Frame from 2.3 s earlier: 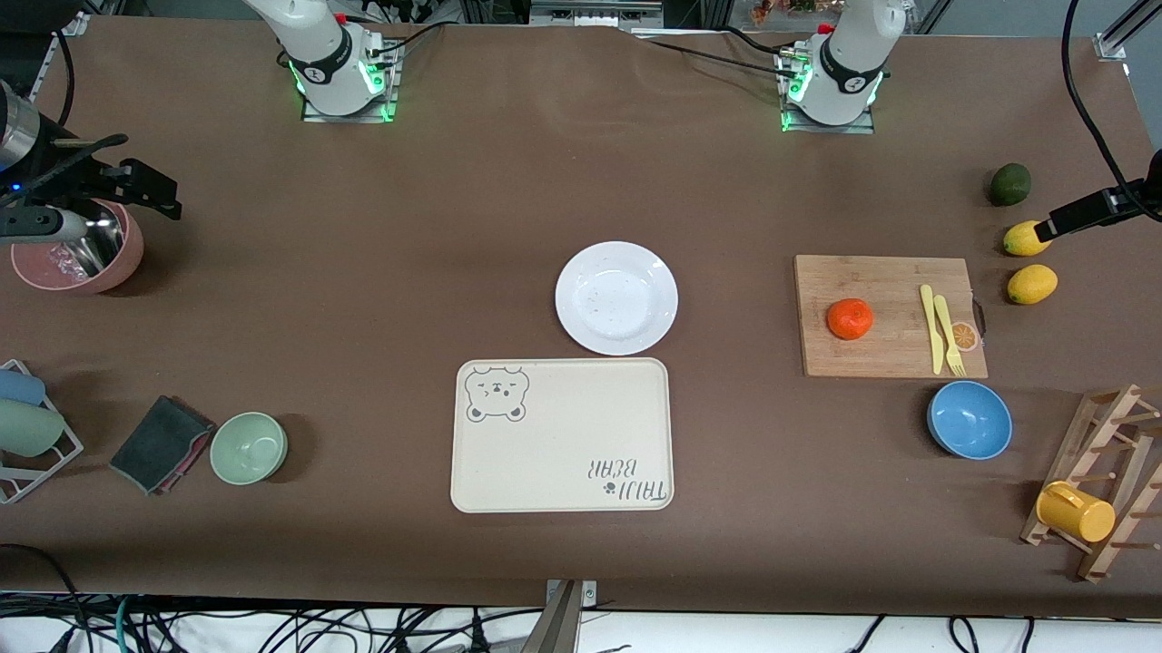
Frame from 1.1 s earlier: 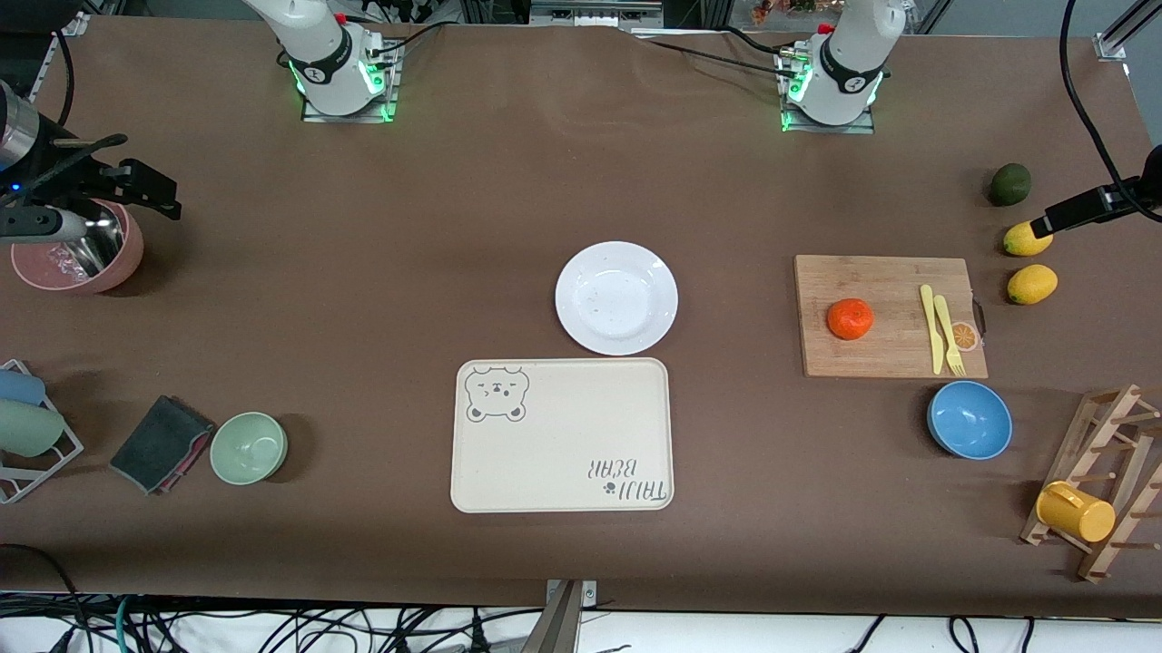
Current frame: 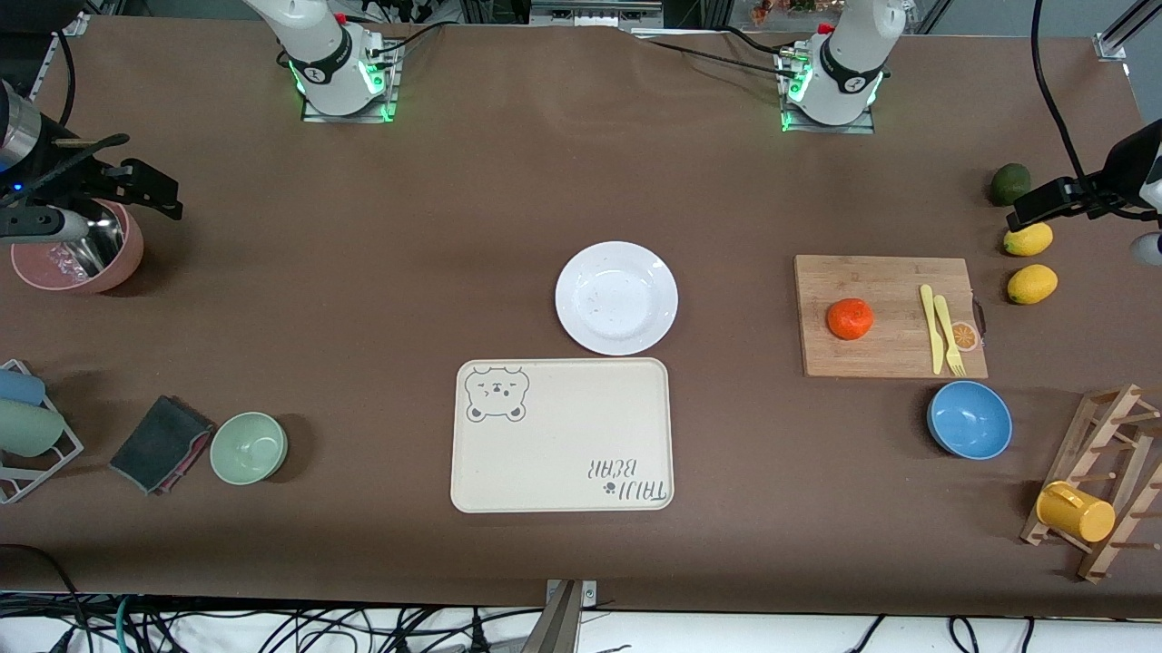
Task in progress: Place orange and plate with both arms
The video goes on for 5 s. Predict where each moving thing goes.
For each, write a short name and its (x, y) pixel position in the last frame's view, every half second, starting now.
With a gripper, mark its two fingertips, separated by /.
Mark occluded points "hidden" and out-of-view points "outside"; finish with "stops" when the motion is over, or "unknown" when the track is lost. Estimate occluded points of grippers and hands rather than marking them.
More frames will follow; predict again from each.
orange: (850, 319) (850, 319) (850, 319) (850, 319) (850, 319) (850, 319) (849, 319) (849, 320) (851, 321) (848, 338) (779, 336)
robot's left gripper: (1012, 223)/(1084, 212) (984, 241)/(1051, 232) (932, 255)/(993, 248) (881, 287)/(935, 283) (838, 295)/(886, 292) (827, 299)/(874, 297) (822, 308)/(868, 305) (826, 310)/(868, 308) (833, 312)/(865, 310) (840, 327)/(872, 325) (768, 339)/(804, 341)

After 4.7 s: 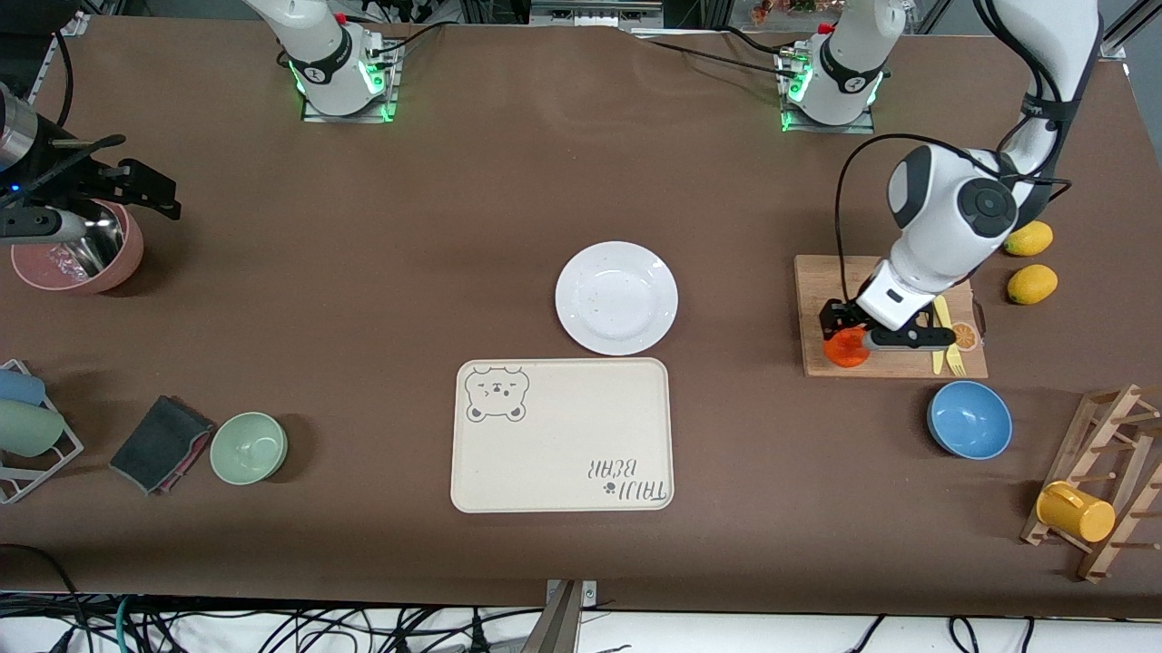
orange: (846, 346) (743, 330) (641, 314) (621, 317) (619, 307) stops
robot's left gripper: (827, 335)/(861, 335) (719, 334)/(755, 336) (603, 300)/(638, 305) (604, 302)/(637, 305) (600, 293)/(633, 293) (599, 292)/(638, 290) (602, 300)/(650, 296) (762, 333)/(816, 320) (883, 283)/(945, 266) (957, 243)/(1029, 229) (984, 203)/(1061, 199)
robot's right gripper: (102, 214)/(174, 212) (102, 214)/(174, 212) (106, 211)/(177, 209) (112, 211)/(182, 208) (171, 227)/(239, 219) (197, 223)/(262, 213) (265, 236)/(322, 220) (392, 271)/(438, 254) (503, 286)/(538, 281) (541, 293)/(568, 290) (548, 304)/(574, 298)

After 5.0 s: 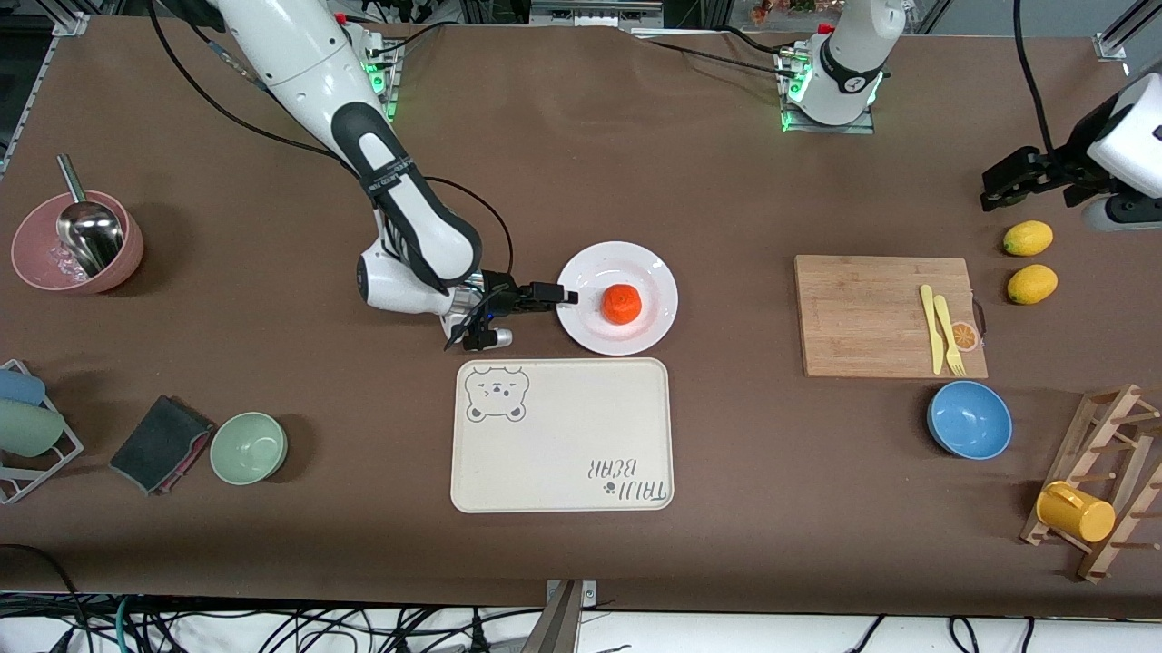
orange: (621, 305) (621, 305) (624, 305) (629, 308) (627, 351) (603, 420) (598, 432) stops
white plate: (616, 298) (616, 298) (620, 298) (626, 302) (624, 343) (600, 411) (595, 423) stops
robot's left gripper: (987, 203)/(1064, 199) (1017, 204)/(1088, 199) (1016, 206)/(1087, 201) (1022, 214)/(1093, 208) (1038, 215)/(1107, 206) stops
robot's right gripper: (548, 305)/(575, 298) (564, 305)/(583, 298) (570, 303)/(583, 298) (583, 301)/(585, 300) (586, 339)/(588, 338) (557, 405)/(558, 405) (555, 410)/(556, 410) (540, 413)/(554, 411) (497, 418)/(535, 403) (422, 396)/(466, 373) (285, 351)/(340, 323)

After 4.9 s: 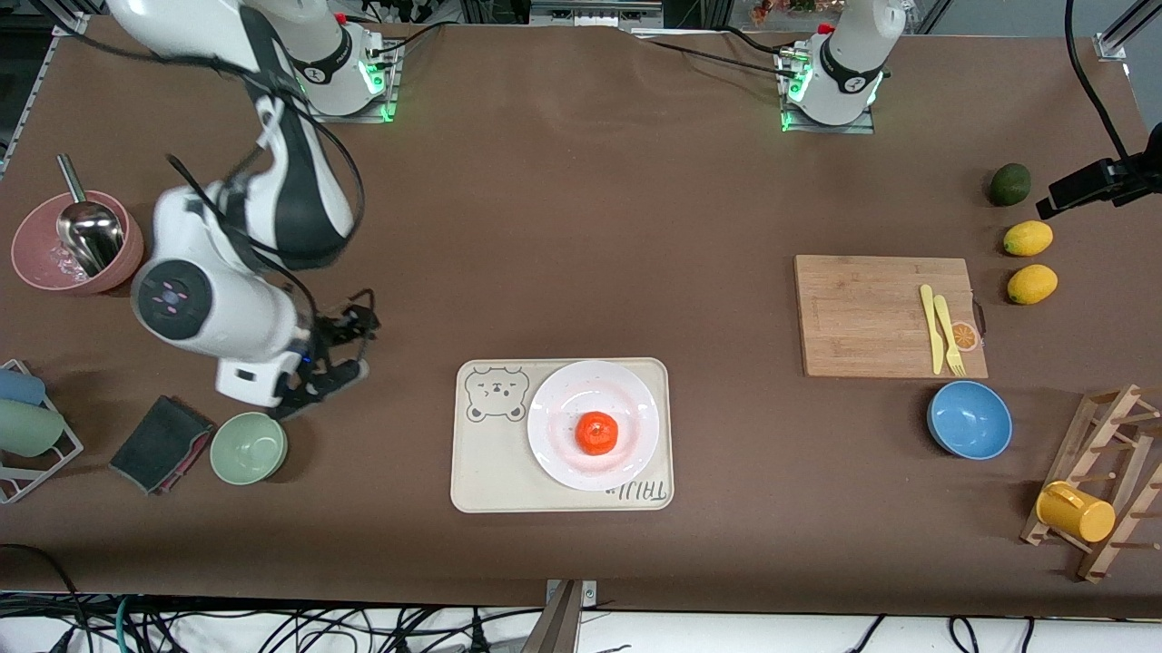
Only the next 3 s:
robot's right gripper: (316, 363)/(368, 336) (192, 290)/(258, 263) (175, 268)/(241, 241) (170, 229)/(237, 217) (119, 209)/(189, 205) (125, 201)/(193, 206) (129, 205)/(197, 210)

